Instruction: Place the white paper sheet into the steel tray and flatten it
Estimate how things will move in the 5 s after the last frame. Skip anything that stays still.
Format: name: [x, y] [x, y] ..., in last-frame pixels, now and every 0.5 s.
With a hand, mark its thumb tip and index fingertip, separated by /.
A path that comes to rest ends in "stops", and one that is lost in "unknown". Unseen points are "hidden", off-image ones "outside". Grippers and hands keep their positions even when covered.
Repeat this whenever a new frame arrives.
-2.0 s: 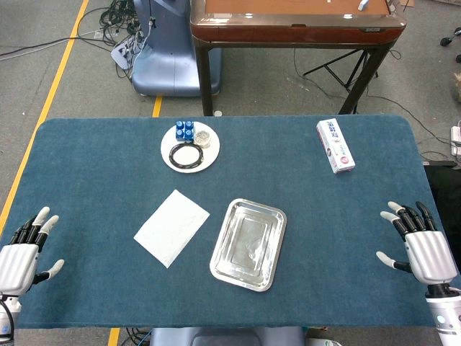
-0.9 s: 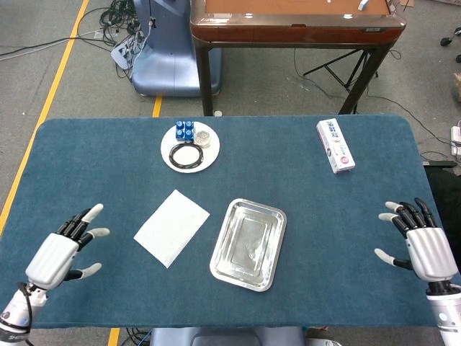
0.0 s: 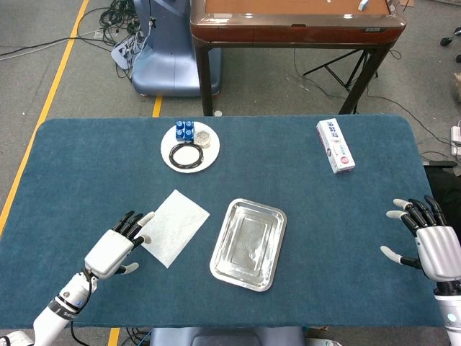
left robot hand: [138, 265]/[150, 241] [137, 261]/[148, 239] [135, 259]/[143, 239] [137, 257]/[144, 239] [140, 256]/[146, 240] [143, 257]/[148, 241] [145, 258]/[150, 241] stops

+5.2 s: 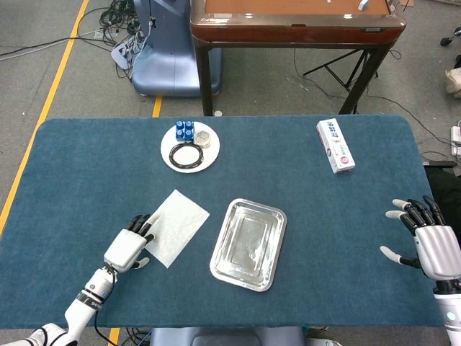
white paper sheet: [171, 228] [171, 228] [171, 228] [171, 228] [172, 226] [173, 224] [172, 225] [171, 231] [177, 242] [194, 255] [218, 268]
left robot hand: [148, 259]/[156, 241] [151, 259]/[158, 241] [154, 258]/[160, 241] [154, 256]/[160, 242] [156, 253]/[160, 243] [156, 250]/[159, 244] [155, 249]/[158, 246] [155, 251]/[157, 249] [164, 251]/[166, 249] [186, 252]/[188, 250] [214, 253]/[215, 251]

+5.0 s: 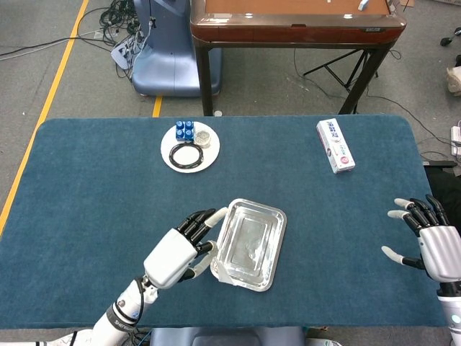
white paper sheet: [218, 268] [237, 279] [237, 279] [231, 265] [231, 273] [234, 277] [236, 272] [233, 260] [231, 251] [229, 247] [233, 246]
left robot hand: [214, 253]/[215, 251] [229, 265]/[231, 263] [228, 266]/[231, 264] [213, 258]/[216, 256] [214, 270]/[216, 268] [219, 278]/[221, 275] [220, 277]/[223, 275] [217, 269]/[219, 266] [214, 262]/[216, 259] [211, 257]/[213, 254] [214, 259]/[217, 255]
right robot hand: [382, 247]/[388, 213] [383, 247]/[389, 213] [384, 247]/[390, 213] [385, 246]/[392, 212] [386, 246]/[393, 211] [387, 246]/[394, 211] [388, 246]/[395, 211] [389, 246]/[397, 211] [393, 246]/[401, 211] [396, 245]/[405, 211] [399, 244]/[409, 209]

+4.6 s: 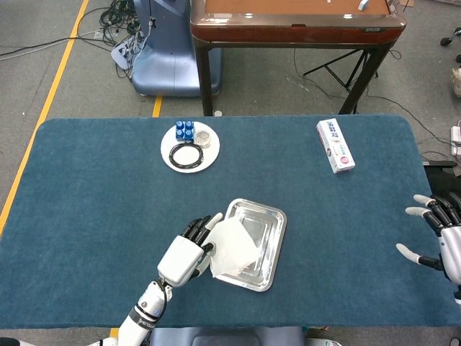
white paper sheet: [229, 247] [234, 246] [238, 242] [238, 241] [238, 241] [238, 241] [238, 241] [238, 241] [238, 242] [238, 244] [239, 248]
left robot hand: [210, 256]/[212, 253] [215, 260]/[218, 256] [220, 266]/[231, 248] [219, 277]/[236, 244] [206, 267]/[225, 242] [204, 264]/[229, 248] [207, 267]/[230, 252] [209, 266]/[230, 254] [209, 264]/[228, 251] [209, 266]/[226, 255] [212, 272]/[229, 262]
right robot hand: [397, 245]/[406, 210] [400, 244]/[410, 209] [401, 244]/[411, 210] [401, 245]/[411, 210] [399, 245]/[408, 210] [403, 244]/[413, 210] [408, 243]/[418, 209] [412, 243]/[424, 208] [415, 242]/[428, 208] stops

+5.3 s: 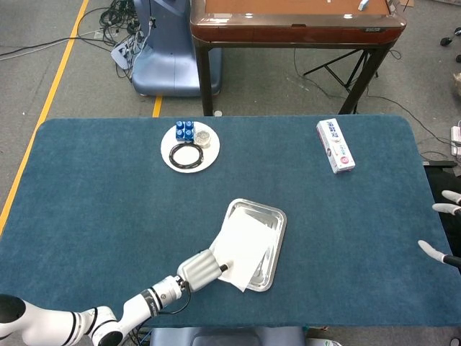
white paper sheet: [241, 249] [241, 249] [241, 249] [242, 249] [246, 249] [248, 249] [250, 247] stops
left robot hand: [215, 273]/[232, 263] [218, 276]/[235, 266] [213, 271]/[230, 260] [211, 271]/[227, 261] [214, 275]/[230, 266] [218, 274]/[234, 264] [222, 272]/[237, 262] [222, 268]/[238, 258] [224, 272]/[239, 262] [225, 271]/[240, 262] [226, 269]/[241, 259]
right robot hand: [419, 241]/[433, 207] [419, 242]/[434, 207] [419, 242]/[434, 208] [419, 242]/[433, 208] [421, 241]/[435, 207] [424, 241]/[439, 206] [428, 241]/[444, 205] stops

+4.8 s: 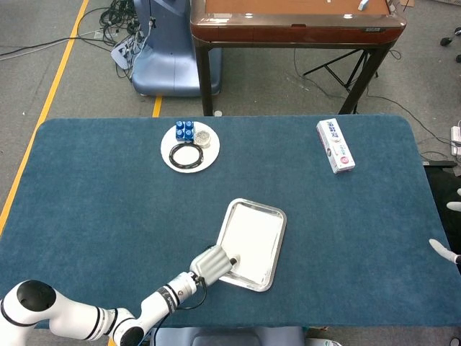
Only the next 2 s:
left robot hand: [225, 267]/[240, 258] [228, 271]/[243, 262] [221, 263]/[238, 247] [181, 244]/[206, 216] [134, 244]/[150, 212]
right robot hand: [430, 240]/[447, 205] [431, 240]/[448, 205] [427, 241]/[443, 206] [415, 244]/[428, 208] [401, 247]/[410, 212]

